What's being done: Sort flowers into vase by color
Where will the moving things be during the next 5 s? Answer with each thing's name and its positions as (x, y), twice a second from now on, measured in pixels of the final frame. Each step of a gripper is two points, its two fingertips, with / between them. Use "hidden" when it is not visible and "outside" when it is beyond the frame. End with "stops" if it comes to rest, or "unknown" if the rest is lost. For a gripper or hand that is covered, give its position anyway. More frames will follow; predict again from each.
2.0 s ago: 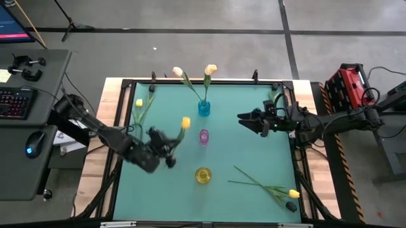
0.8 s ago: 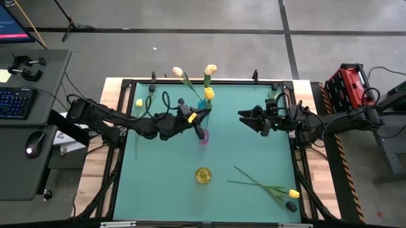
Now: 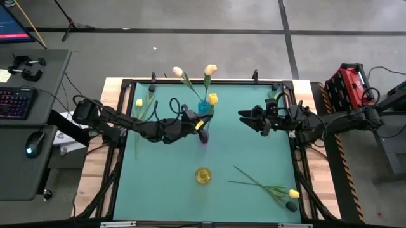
yellow tulip: (211, 111) (213, 113) (202, 106) stops
robot's left gripper: (212, 115)/(212, 115) (204, 115)/(208, 122) (185, 110)/(192, 119) (183, 109)/(190, 118) stops
robot's right gripper: (240, 119)/(238, 113) (240, 118)/(238, 113) (239, 120)/(237, 115) (237, 131)/(239, 127) (247, 178)/(250, 174) (245, 197)/(249, 190) (245, 198)/(245, 185) (246, 193)/(246, 180) stops

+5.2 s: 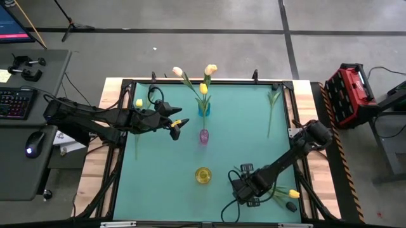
yellow tulip: (273, 189) (266, 182) (251, 162) (240, 147) (227, 143) (217, 141) (216, 138) (212, 136) (205, 135) (207, 142) (208, 149)
black tulip: (271, 193) (270, 191) (271, 185) stops
robot's left gripper: (182, 110)/(189, 119) (182, 110)/(189, 119) (182, 109)/(189, 119) (191, 110)/(195, 121) (203, 113)/(202, 126) (221, 120)/(222, 134) (222, 129)/(222, 132) (217, 125)/(217, 126) (212, 125)/(212, 125) (212, 130)/(212, 130) (214, 133)/(214, 133)
robot's right gripper: (246, 189)/(245, 183) (241, 177)/(241, 177) (241, 148)/(241, 148) (241, 130)/(241, 130) (224, 124)/(224, 124) (219, 124)/(219, 124) (219, 121)/(219, 121) (224, 116)/(225, 112) (224, 130)/(225, 116) (221, 123)/(222, 114) (214, 118)/(214, 112)

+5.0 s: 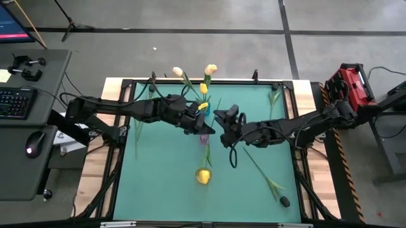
yellow tulip: (208, 149) (209, 149) (207, 144) (217, 131) (223, 121) (224, 114) (224, 107) (219, 106) (212, 106) (207, 107) (205, 112)
robot's left gripper: (214, 133)/(214, 133) (215, 131)/(215, 131) (214, 127)/(216, 126) (213, 107)/(215, 105) (189, 87)/(191, 93) (176, 113)/(179, 120) (177, 114)/(180, 122) (184, 100)/(187, 107) (183, 96)/(185, 104) (178, 92)/(180, 100) (178, 91)/(180, 99)
robot's right gripper: (214, 118)/(214, 112) (213, 117)/(213, 115) (214, 113)/(214, 113) (224, 111)/(224, 111) (228, 129)/(228, 129) (201, 136)/(201, 136) (213, 126)/(213, 126) (207, 124)/(207, 124) (202, 122)/(202, 122) (202, 125)/(202, 125) (201, 132)/(202, 131)

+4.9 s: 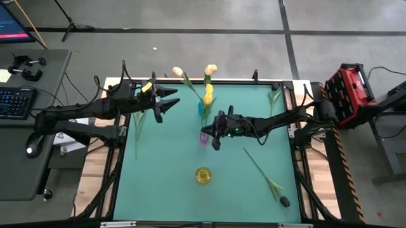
yellow tulip: (206, 112) (199, 112) (199, 107) stops
black tulip: (273, 103) (273, 103) (273, 103) (273, 103) (273, 103) (273, 103) (272, 103) (259, 99) (245, 95) (227, 116) (207, 144)
robot's left gripper: (178, 91)/(180, 99) (177, 91)/(180, 98) (174, 88)/(177, 96) (173, 87)/(175, 95) (173, 87)/(175, 95) (173, 87)/(175, 95) (172, 85)/(175, 92) stops
robot's right gripper: (201, 131)/(201, 130) (204, 136)/(207, 126) (220, 131)/(223, 121) (244, 121)/(253, 116) (265, 108)/(275, 108) (269, 101)/(279, 104) (266, 106)/(275, 108) (262, 101)/(262, 101) (243, 94)/(243, 94) (222, 133)/(222, 133) (203, 154)/(203, 154)

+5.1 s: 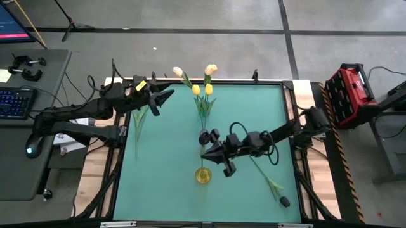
black tulip: (271, 183) (271, 183) (271, 183) (271, 183) (271, 183) (271, 183) (271, 183) (268, 177) (253, 146) (239, 116) (224, 106)
black tulip: (203, 149) (199, 151) (205, 155) (211, 159) (213, 159) (211, 156) stops
robot's left gripper: (171, 84)/(174, 90) (171, 84)/(174, 90) (171, 84)/(174, 90) (171, 85)/(174, 90) (171, 85)/(174, 90) (171, 85)/(174, 90) (171, 85)/(174, 90) (171, 85)/(174, 90) (171, 84)/(174, 90) (175, 83)/(175, 90) (206, 106)/(204, 117)
robot's right gripper: (202, 155)/(202, 155) (198, 155)/(198, 155) (198, 163)/(198, 163) (207, 167)/(206, 164) (240, 174)/(237, 164) (265, 179)/(273, 173) (270, 189)/(277, 184) (274, 187)/(276, 185) (276, 157)/(277, 157) (244, 111)/(244, 111) (209, 127)/(209, 127)

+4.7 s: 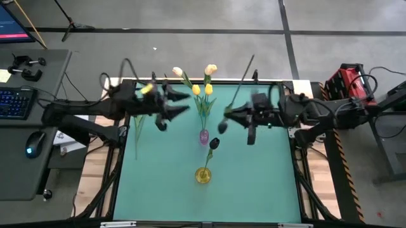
black tulip: (233, 103) (218, 108) (210, 102) (207, 96) (204, 96) (200, 96) (202, 98) stops
robot's left gripper: (190, 96)/(189, 105) (210, 107)/(208, 118) (204, 96)/(202, 108) (207, 94)/(206, 104) (206, 100)/(205, 110) (204, 100)/(204, 100) (198, 82)/(198, 82) (207, 90)/(207, 90) (208, 94)/(208, 94) (208, 94)/(208, 94) (207, 90)/(207, 89)
robot's right gripper: (225, 113)/(225, 113) (207, 129)/(207, 129) (211, 104)/(211, 104) (197, 113)/(197, 113) (198, 112)/(198, 112) (199, 109)/(199, 108) (223, 105)/(224, 89) (215, 106)/(211, 95) (205, 107)/(201, 98) (202, 107)/(199, 102) (200, 103)/(200, 103)

